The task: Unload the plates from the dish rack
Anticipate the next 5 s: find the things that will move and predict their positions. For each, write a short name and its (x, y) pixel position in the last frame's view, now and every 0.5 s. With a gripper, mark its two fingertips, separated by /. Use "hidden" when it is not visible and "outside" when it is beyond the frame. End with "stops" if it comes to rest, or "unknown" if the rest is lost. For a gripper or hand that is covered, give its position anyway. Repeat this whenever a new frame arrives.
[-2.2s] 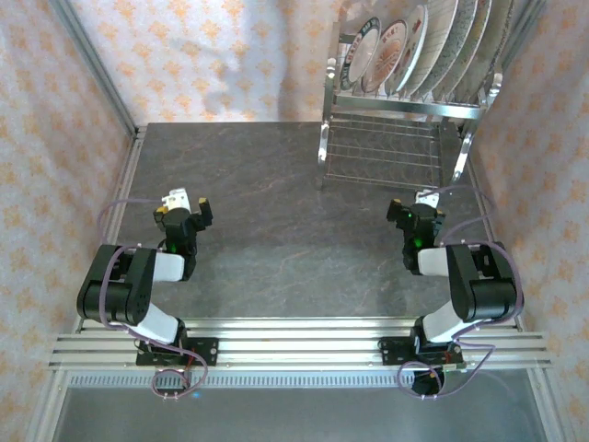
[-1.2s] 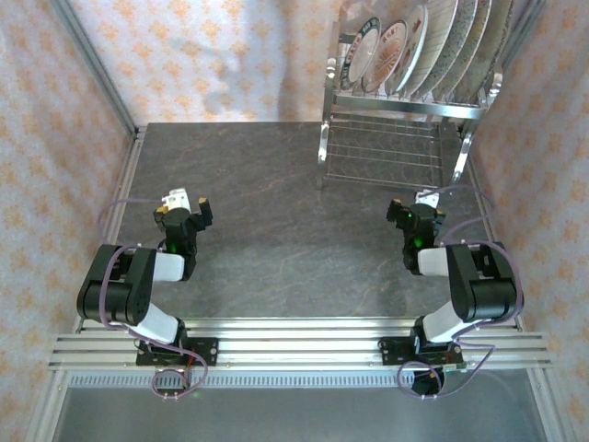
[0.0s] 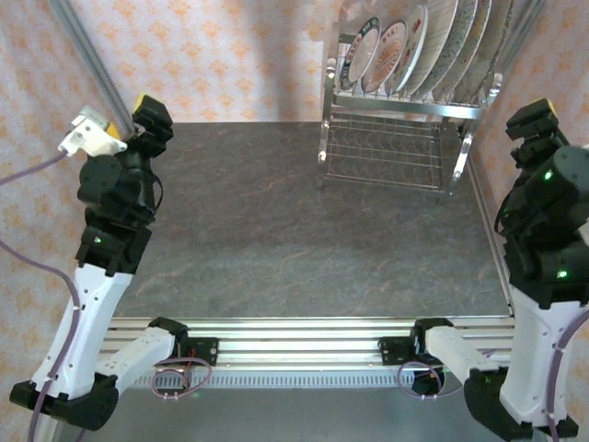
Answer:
robot's left gripper: (114, 122)/(147, 96) (181, 114)/(218, 99) (214, 108)/(249, 100) (230, 107)/(263, 104) (232, 96)/(264, 95) (228, 83)/(258, 82) (224, 74)/(254, 74) (222, 70)/(252, 71) (222, 70)/(252, 70) (222, 67)/(252, 68) (220, 59)/(248, 61)
robot's right gripper: (543, 105)/(575, 148) (490, 94)/(533, 121) (489, 79)/(528, 93) (481, 73)/(515, 82) (485, 61)/(514, 68) (489, 53)/(512, 59) (486, 53)/(506, 58) (484, 53)/(497, 56) (492, 54)/(498, 55) (493, 51)/(498, 52) (495, 47)/(500, 48)

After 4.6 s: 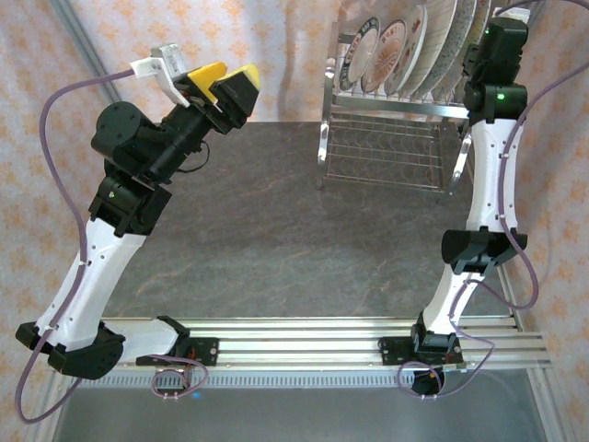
speckled beige plate with dark rim: (484, 46) (484, 46) (486, 45) (491, 42) (498, 40) (509, 40) (518, 45) (528, 53) (537, 62) (538, 83) (518, 132)
robot's left gripper: (222, 64)/(251, 66) (220, 59)/(248, 61) (221, 60)/(249, 61) (223, 60)/(250, 62) (222, 58)/(248, 60) (222, 58)/(248, 60) (224, 56)/(247, 57) (229, 58)/(248, 58) (238, 64)/(251, 61) (333, 143)/(349, 121) (411, 188)/(419, 168)
robot's right gripper: (493, 50)/(498, 51) (496, 47)/(501, 48) (497, 46)/(502, 47) (509, 36)/(514, 37) (516, 30)/(522, 31) (540, 22)/(546, 23) (554, 21)/(560, 22) (566, 34)/(573, 35) (571, 57)/(577, 59) (574, 90)/(580, 92) (551, 140)/(555, 143)

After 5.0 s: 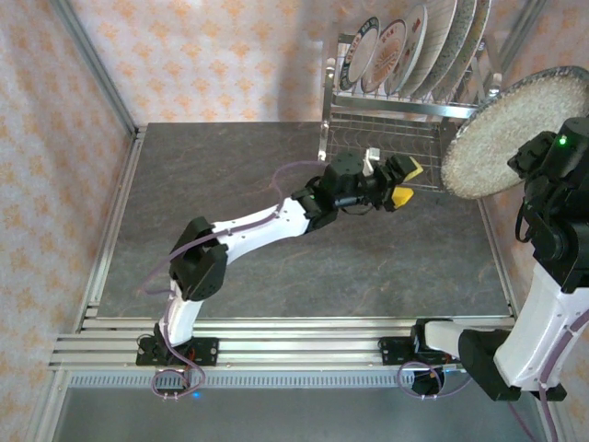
speckled beige plate with dark rim: (518, 132) (481, 146) (458, 148) (415, 158) (359, 166) (302, 167) (256, 154) (244, 154) (243, 168) (249, 163) (255, 159)
robot's left gripper: (411, 188)/(419, 168) (431, 177)/(433, 157) (418, 159)/(418, 156) (376, 167)/(376, 163) (323, 176)/(324, 174) (269, 181)/(269, 178) (229, 173)/(228, 170) (218, 172)/(218, 169) (221, 180)/(222, 177) (228, 172)/(229, 169) (234, 169)/(235, 167)
robot's right gripper: (550, 140)/(555, 144) (518, 152)/(522, 156) (499, 150)/(501, 154) (458, 156)/(466, 169) (408, 156)/(418, 176) (337, 157)/(352, 172) (310, 146)/(327, 159) (337, 147)/(357, 152) (338, 157)/(367, 151) (335, 153)/(367, 145) (334, 153)/(365, 146)

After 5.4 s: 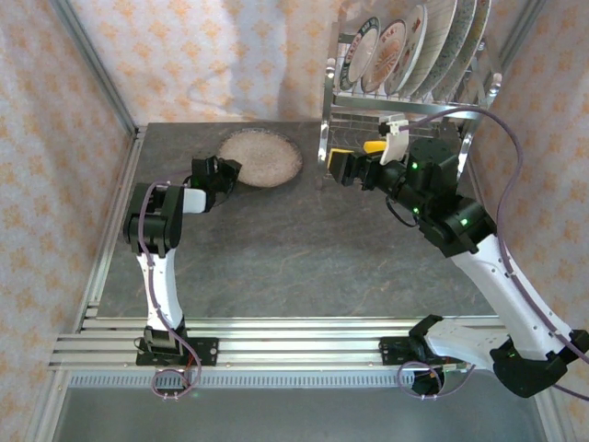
robot's left gripper: (239, 167)/(240, 165) (242, 166)/(243, 163) (242, 169)/(245, 161) (242, 175)/(248, 162) (238, 181)/(247, 165) (231, 187)/(244, 168) (219, 190)/(236, 167) (239, 157)/(264, 136) (258, 112)/(283, 107) (265, 99)/(289, 100) (265, 88)/(287, 90)
robot's right gripper: (333, 152)/(364, 145) (332, 150)/(363, 144) (333, 149)/(365, 144) (338, 144)/(371, 141) (342, 143)/(376, 142) (354, 140)/(389, 142) (431, 91)/(474, 104) (478, 67)/(511, 85) (473, 56)/(498, 66) (471, 52)/(491, 59) (466, 52)/(484, 58)

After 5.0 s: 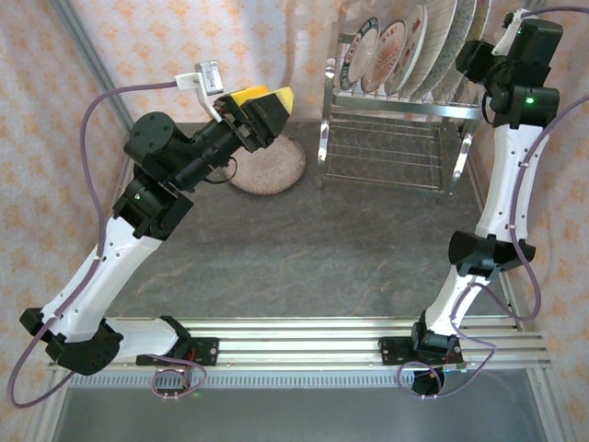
multicolored patterned plate: (463, 47) (463, 47) (463, 47) (463, 46) (466, 42) (478, 34) (491, 31) (505, 36) (518, 55) (513, 85) (492, 116)
robot's left gripper: (266, 88)/(288, 90) (265, 85)/(287, 87) (262, 84)/(282, 85) (257, 84)/(277, 84) (259, 83)/(277, 83) (265, 85)/(282, 85) (283, 92)/(299, 91) (322, 113)/(337, 103) (390, 159)/(404, 139) (427, 168)/(435, 147) (432, 167)/(436, 148)
robot's right gripper: (466, 51)/(484, 58) (467, 51)/(477, 54) (464, 50)/(469, 52) (471, 51)/(473, 52) (475, 49)/(476, 49) (496, 40)/(497, 40) (509, 39)/(510, 39) (527, 46)/(528, 47) (534, 75)/(535, 75) (532, 114)/(533, 115) (505, 149)/(506, 150)

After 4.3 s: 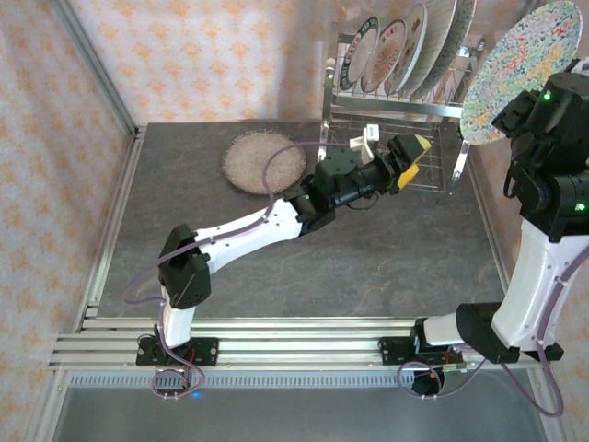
multicolored patterned plate: (521, 73) (500, 103) (480, 134) (461, 142) (449, 145) (430, 152) (394, 159) (340, 160) (285, 162) (265, 162) (256, 161)
robot's left gripper: (416, 164)/(426, 143) (430, 170)/(436, 150) (430, 174)/(433, 158) (424, 176)/(425, 166) (410, 163)/(410, 161) (400, 176)/(400, 174) (365, 172)/(365, 170) (322, 190)/(323, 188) (262, 182)/(263, 180) (237, 179)/(238, 177) (241, 178)/(241, 177)
robot's right gripper: (536, 100)/(537, 100) (514, 135)/(515, 135) (501, 160)/(502, 161) (482, 167)/(483, 168) (474, 170)/(474, 171) (469, 168)/(485, 195) (455, 175)/(479, 199) (419, 167)/(444, 183) (348, 168)/(377, 166) (303, 175)/(333, 158) (295, 159)/(328, 142)

